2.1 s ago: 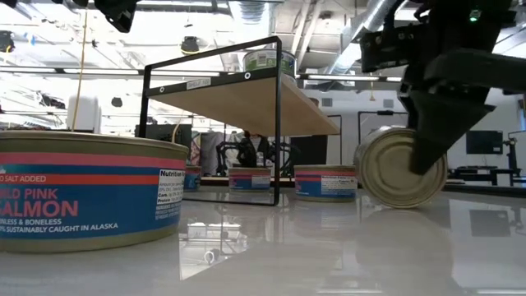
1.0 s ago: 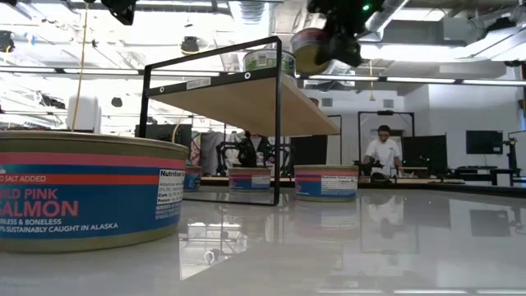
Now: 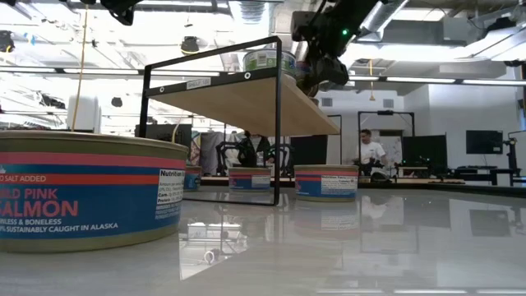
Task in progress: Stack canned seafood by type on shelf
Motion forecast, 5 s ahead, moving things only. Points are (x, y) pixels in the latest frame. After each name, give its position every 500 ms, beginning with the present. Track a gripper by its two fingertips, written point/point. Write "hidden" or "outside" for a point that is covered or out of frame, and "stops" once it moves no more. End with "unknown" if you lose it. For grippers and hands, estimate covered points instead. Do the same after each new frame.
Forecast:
blue and pink salmon can: (325, 183) (325, 183) (325, 183) (325, 183) (325, 183) (324, 183) (356, 175) (390, 169) (397, 170) (395, 170) (403, 154)
robot's right gripper: (305, 86)/(303, 70) (311, 89)/(305, 72) (311, 90)/(305, 73) (329, 90)/(335, 96) (340, 145)/(355, 156) (341, 170)/(351, 176) (381, 190)/(381, 190) (411, 152)/(413, 151) (418, 109)/(411, 120) (401, 167)/(403, 158) (405, 164)/(401, 156)

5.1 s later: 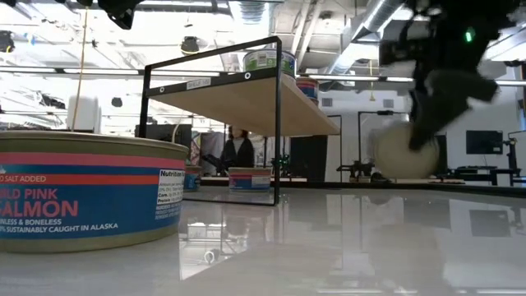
blue and pink salmon can: (404, 151) (342, 74) (309, 50) (303, 60) (301, 61) (301, 61) (301, 66) (300, 70) stops
robot's left gripper: outside outside outside outside outside outside outside outside (132, 8)/outside (138, 28)/(124, 12) (134, 35)/(115, 22)
robot's right gripper: (408, 146)/(405, 137) (344, 50)/(344, 32) (310, 55)/(310, 40) (304, 73)/(303, 57) (305, 67)/(303, 54) (305, 72)/(302, 59) (306, 74)/(303, 58) (305, 70)/(302, 55) (330, 59)/(336, 57) (345, 85)/(359, 93) (333, 62)/(355, 79)

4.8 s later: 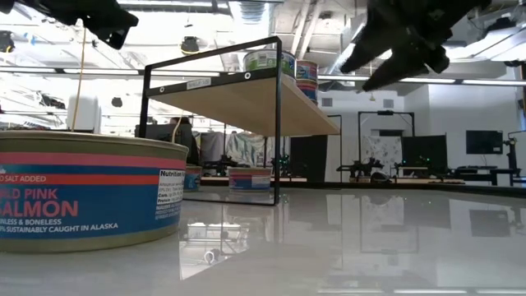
robot's left gripper: (134, 22)/(115, 8) (126, 23)/(106, 8) (134, 44)/(125, 36) (147, 80)/(146, 77) (110, 90)/(106, 83) (69, 72)/(58, 63) outside outside (30, 55)/(1, 51) (47, 44)/(22, 44) (53, 46)/(30, 48)
robot's right gripper: (340, 72)/(361, 89) (325, 63)/(349, 80) (317, 62)/(341, 78) (297, 36)/(317, 56) (316, 29)/(332, 39) (316, 18)/(332, 33) (303, 12)/(323, 32) outside outside/(227, 48) (189, 74)/(232, 110) (192, 124)/(232, 145)

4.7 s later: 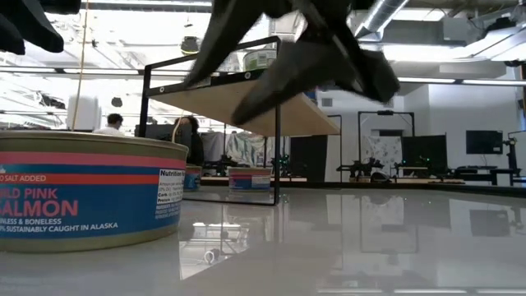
blue and pink salmon can: (84, 192) (92, 180) (100, 168) (182, 147) (195, 150) (178, 150) (174, 150) (182, 152) (186, 151) (232, 107) hidden
robot's left gripper: (50, 45)/(26, 46) (53, 46)/(30, 48) (52, 46)/(29, 48) (50, 46)/(26, 48) (35, 38)/(6, 36) (60, 33)/(38, 30) outside outside outside outside outside
robot's right gripper: (193, 90)/(234, 122) (187, 124)/(222, 143) (174, 159)/(208, 175) (258, 214)/(276, 216) (330, 90)/(337, 93) outside/(267, 23) (166, 22)/(218, 69) (146, 62)/(209, 95) (189, 127)/(226, 130) (245, 89)/(259, 90) outside

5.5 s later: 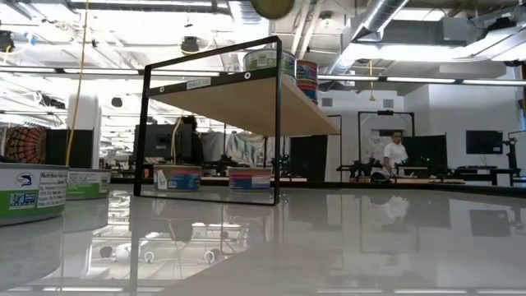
blue and pink salmon can: (273, 2) (291, 33) (299, 47) (299, 49) (298, 48) (299, 49) (299, 51) stops
robot's right gripper: outside (299, 42)/(299, 27) (306, 56)/(305, 42) (298, 62)/(296, 48) (300, 57)/(296, 39) (305, 58)/(301, 41) (304, 57)/(300, 41) (294, 29)/(296, 16) (316, 39)/(325, 42) (333, 104)/(348, 106) (318, 154)/(333, 157)

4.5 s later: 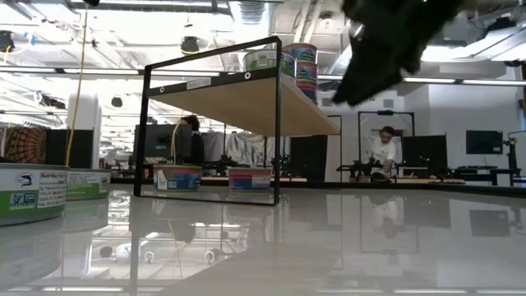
blue and pink salmon can: (250, 179) (250, 179) (250, 179) (250, 179) (247, 179) (242, 179) stops
wooden shelf with black frame: (238, 117) (238, 117) (238, 117) (238, 117) (234, 117) (228, 117) (228, 117) (228, 117) (225, 117) stops
green and white tuna can: (270, 63) (270, 63) (270, 63) (270, 63) (264, 63) (256, 62) (256, 62) (256, 62) (252, 62) (247, 62) (247, 62)
green and white tuna can: (270, 85) (270, 85) (270, 85) (270, 85) (265, 85) (258, 85) (258, 85) (258, 85) (253, 85) (248, 85) (248, 85)
robot's right gripper: (333, 104)/(348, 106) (318, 154)/(333, 157) (286, 158)/(301, 159) (278, 179)/(295, 182) (257, 185)/(274, 186) (249, 188)/(267, 187) (253, 195)/(271, 192) (254, 195)/(272, 193) (240, 194)/(264, 192) (243, 204)/(266, 199) (259, 204)/(279, 198)

